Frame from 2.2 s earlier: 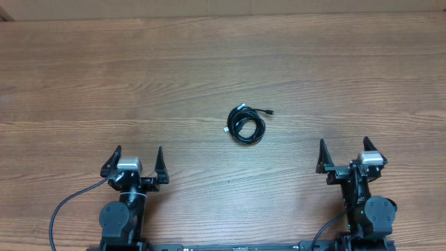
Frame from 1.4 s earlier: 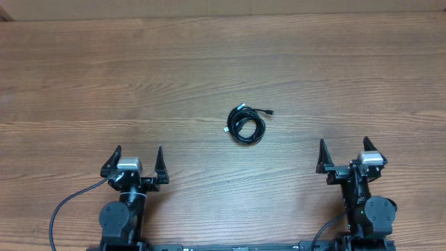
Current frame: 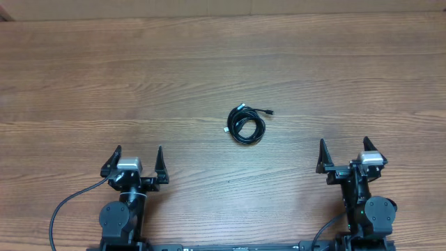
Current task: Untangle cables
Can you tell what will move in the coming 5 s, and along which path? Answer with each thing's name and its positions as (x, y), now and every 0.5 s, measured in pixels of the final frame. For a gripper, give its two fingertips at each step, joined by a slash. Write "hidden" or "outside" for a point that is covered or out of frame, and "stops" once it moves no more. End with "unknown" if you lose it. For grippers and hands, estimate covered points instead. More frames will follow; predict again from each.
thick black cable: (247, 123) (247, 123) (247, 123) (247, 123) (247, 123) (247, 123) (247, 123) (244, 123) (240, 122) (229, 122) (221, 124)
thin black cable: (246, 125) (246, 125) (246, 125) (246, 125) (246, 125) (246, 125) (246, 125) (243, 125) (239, 124) (228, 124) (220, 126)
thin black cable: (247, 124) (247, 124) (247, 124) (247, 124) (247, 124) (247, 124) (247, 124) (245, 124) (241, 124) (229, 124) (221, 126)
robot's left gripper: (122, 147)/(159, 147) (154, 144)/(179, 151) (146, 139)/(180, 162) (127, 126)/(167, 128) (167, 126)/(196, 120) (170, 137)/(199, 128) (170, 141)/(199, 131) (170, 141)/(199, 131) (170, 141)/(199, 131) (171, 140)/(200, 131) (174, 136)/(204, 129)
robot's right gripper: (324, 140)/(363, 138) (314, 143)/(355, 129) (290, 177)/(323, 144) (316, 149)/(358, 123) (284, 126)/(295, 108) (248, 135)/(278, 140) (256, 126)/(275, 136) (257, 127)/(267, 133) (250, 132)/(257, 136) (237, 133)/(237, 133) (212, 108)/(212, 108)

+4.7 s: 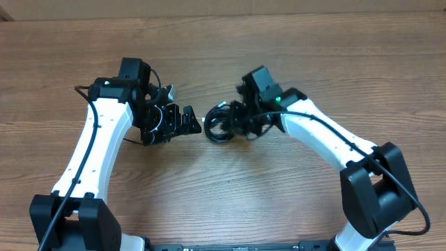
thick black cable: (221, 123) (220, 125) (220, 125) (220, 125) (218, 126) (220, 123) (216, 125) (214, 115) (228, 112) (236, 111) (234, 113)
thin black cable: (220, 124) (220, 127) (220, 127) (220, 127) (217, 128) (221, 128) (219, 138) (218, 134) (229, 123) (236, 117) (236, 117)
thin black cable: (222, 124) (221, 127) (221, 127) (221, 127) (218, 128) (222, 130) (223, 140) (222, 136) (233, 124) (239, 116) (239, 116)
robot's left gripper: (170, 139)/(200, 130) (173, 137)/(204, 130) (155, 142)/(187, 128) (152, 143)/(184, 129) (151, 143)/(184, 128) (152, 143)/(184, 128) (153, 142)/(185, 127) (155, 142)/(187, 127) (163, 140)/(193, 125) (184, 125)/(212, 117) (196, 116)/(216, 115)
robot's right gripper: (222, 127)/(222, 127) (218, 99)/(230, 102) (226, 118)/(250, 125) (227, 134)/(244, 140) (232, 140)/(234, 141) (226, 123)/(226, 123) (216, 80)/(216, 80) (222, 28)/(222, 28) (256, 65)/(256, 65) (239, 81)/(239, 81) (230, 88)/(230, 88)

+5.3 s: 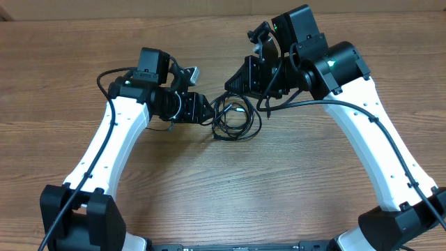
thick black cable: (233, 114) (233, 114) (228, 107) (212, 93) (195, 86) (186, 87) (176, 89) (177, 90) (177, 90) (181, 81) (207, 51)
thin black cable: (236, 117) (236, 117) (230, 116) (221, 111) (213, 106) (192, 104) (172, 102) (172, 102) (172, 102) (181, 102) (216, 99)
thin black cable: (239, 116) (239, 116) (234, 114) (223, 112) (212, 113) (196, 112) (180, 112) (180, 112) (180, 112) (196, 107) (235, 91)
robot's left gripper: (200, 114)/(213, 113) (204, 111)/(217, 112) (214, 114)/(214, 114) (187, 52)/(187, 52) (121, 48)/(121, 48) (167, 52)/(167, 52) (173, 61)/(173, 61) (173, 66)/(173, 66) (174, 66)/(174, 66) (145, 80)/(145, 80) outside
robot's right gripper: (229, 88)/(229, 88) (229, 89)/(229, 89) (236, 89)/(236, 89) (297, 100)/(297, 100) (370, 92)/(370, 92) (269, 82)/(299, 83) (205, 109)/(229, 96) (186, 113)/(203, 100) (190, 103)/(191, 103) (234, 100)/(234, 100) (294, 94)/(294, 94)

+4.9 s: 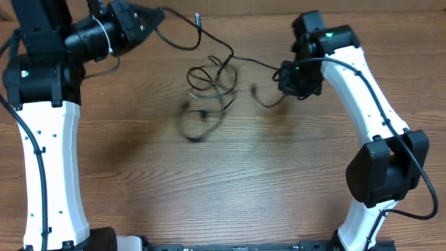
thick black cable: (203, 52) (220, 45) (204, 56) (189, 67) (174, 78) (175, 83) (180, 81) (187, 74) (188, 59) (165, 61) (150, 60)
thin black cable: (208, 101) (249, 92) (229, 100) (208, 109) (187, 117) (187, 118) (198, 117) (217, 111) (219, 104) (207, 100) (201, 100)
thin black cable: (229, 91) (259, 94) (243, 103) (226, 112) (210, 121) (211, 121) (217, 123) (222, 123) (215, 115) (206, 112) (204, 113)
robot's left gripper: (161, 12)/(161, 12) outside outside outside outside (143, 7)/(143, 7) (104, 24)/(104, 24) outside outside outside outside
robot's right gripper: (288, 92)/(288, 93) (297, 107)/(297, 107) (326, 110)/(326, 110) (300, 110)/(301, 110) (210, 109)/(224, 108) (197, 113)/(206, 113) (246, 119)/(246, 119) (272, 119)/(272, 119) (273, 119)/(273, 119) (261, 106)/(287, 122) (262, 106)/(288, 121)

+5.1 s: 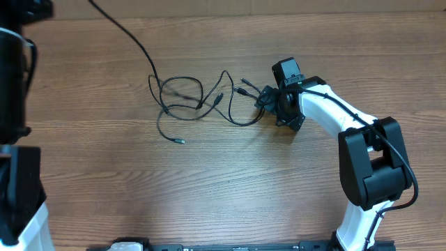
thick black cable: (148, 59) (154, 59) (174, 52) (171, 51) (168, 49) (194, 60) (228, 74) (244, 80) (247, 80) (244, 77) (249, 64)
thin black cable: (201, 100) (198, 103) (197, 103) (196, 103) (195, 103) (210, 110) (229, 118) (236, 121) (236, 121) (232, 115) (182, 96)
thin black cable: (204, 114) (199, 116) (198, 116) (197, 116) (197, 116) (213, 122) (235, 131) (243, 134) (243, 134) (241, 133) (228, 129)
robot's left gripper: outside outside outside outside outside (85, 45)/(105, 21) (122, 75)/(155, 56) (152, 92)/(189, 93) (207, 92)/(234, 102) (218, 96)/(218, 96) (132, 94)/(132, 94)
robot's right gripper: (262, 106)/(287, 122) (233, 100)/(260, 99) (170, 108)/(194, 92) (154, 95)/(179, 84) (166, 95)/(166, 95) (199, 62)/(199, 62) (245, 30)/(245, 30) (256, 9)/(256, 9) (252, 17)/(252, 17) (248, 23)/(248, 23) (299, 4)/(299, 4)

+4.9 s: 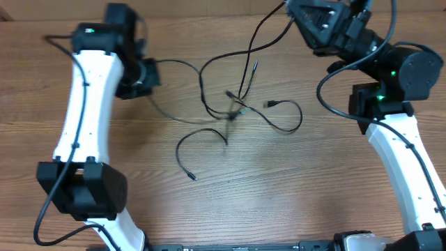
thick black cable: (240, 64) (282, 63) (337, 65) (367, 70) (304, 78) (273, 93) (263, 98) (262, 99) (262, 99) (263, 89) (275, 56)
thin black cable: (192, 98) (146, 92) (155, 103) (176, 123) (180, 127) (171, 132) stops
thin black cable: (233, 130) (206, 125) stops
robot's left gripper: (150, 93)/(150, 93) (107, 99)/(107, 99) (104, 103)/(105, 103) (174, 89)/(174, 89) (183, 89)/(212, 84) (216, 77)/(240, 83) (240, 77)/(261, 87) (250, 74)/(261, 79) (256, 75)/(257, 76) (264, 47)/(264, 48) outside
robot's right gripper: (292, 3)/(292, 3) (331, 1)/(331, 1) outside (394, 4)/(394, 4) (323, 36)/(323, 36) (281, 57)/(281, 57) (256, 61)/(256, 61) (252, 60)/(252, 60) (251, 59)/(251, 59) (280, 50)/(295, 73) (375, 73)/(384, 107)

